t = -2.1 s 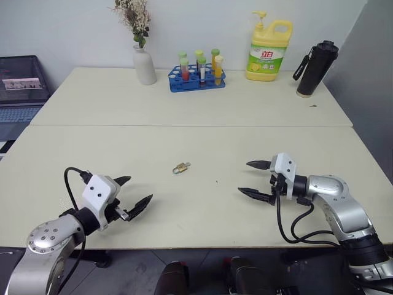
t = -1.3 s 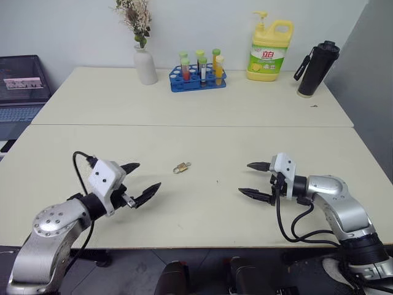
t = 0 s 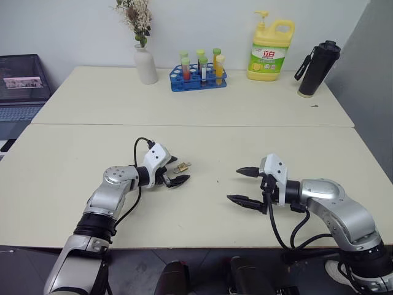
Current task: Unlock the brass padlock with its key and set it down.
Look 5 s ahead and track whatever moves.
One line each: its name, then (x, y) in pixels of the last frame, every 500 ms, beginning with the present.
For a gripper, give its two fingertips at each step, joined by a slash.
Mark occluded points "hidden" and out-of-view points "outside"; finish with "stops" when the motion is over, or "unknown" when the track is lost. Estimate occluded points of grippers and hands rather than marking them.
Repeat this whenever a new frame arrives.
brass padlock: (181, 168) (181, 168) (194, 177) (206, 184) (212, 183) (213, 184) stops
small silver key: (188, 164) (188, 164) (204, 175) (218, 183) (224, 183) (224, 184) (225, 185) (225, 186) hidden hidden hidden
left gripper: (178, 159)/(190, 176) (185, 162)/(189, 169) (200, 171)/(202, 181) (214, 177)/(214, 188) (222, 177)/(220, 187) (222, 178)/(221, 187) (223, 179)/(221, 188) stops
right gripper: (236, 171)/(227, 196) (236, 172)/(227, 197) (243, 172)/(234, 198) (239, 174)/(232, 199) (227, 176)/(220, 198) (225, 179)/(220, 195) (224, 182)/(222, 191) (223, 185)/(223, 187) (221, 183)/(220, 186) (222, 176)/(217, 193) (217, 178)/(214, 191)

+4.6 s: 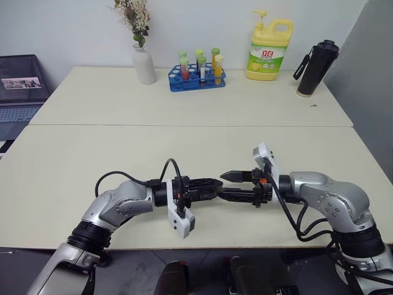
brass padlock: (214, 187) (213, 186) (212, 185) (214, 180) (216, 175) (213, 173) (213, 175) (213, 175) (213, 176) (214, 178) (218, 180)
left gripper: (223, 183)/(221, 191) (222, 181)/(220, 191) (222, 179)/(219, 191) (213, 163)/(215, 184) (203, 156)/(207, 171) (207, 163)/(206, 167) (212, 171)/(210, 174) (215, 180)/(213, 183) (214, 174)/(212, 177) (213, 171)/(211, 174) (200, 170)/(201, 192)
right gripper: (220, 176)/(216, 192) (216, 179)/(213, 190) (212, 181)/(211, 188) (216, 178)/(214, 184) (219, 173)/(217, 178) (217, 171)/(215, 177) (217, 172)/(215, 178) (217, 172)/(215, 178) (217, 173)/(215, 179) (217, 175)/(215, 182) (222, 178)/(220, 184)

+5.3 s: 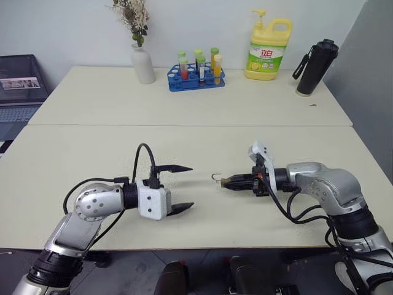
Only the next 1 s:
left gripper: (193, 169)/(194, 203) (198, 176)/(200, 209) (182, 177)/(190, 206)
right gripper: (225, 180)/(223, 186) (224, 182)/(222, 186) (245, 167)/(238, 183)

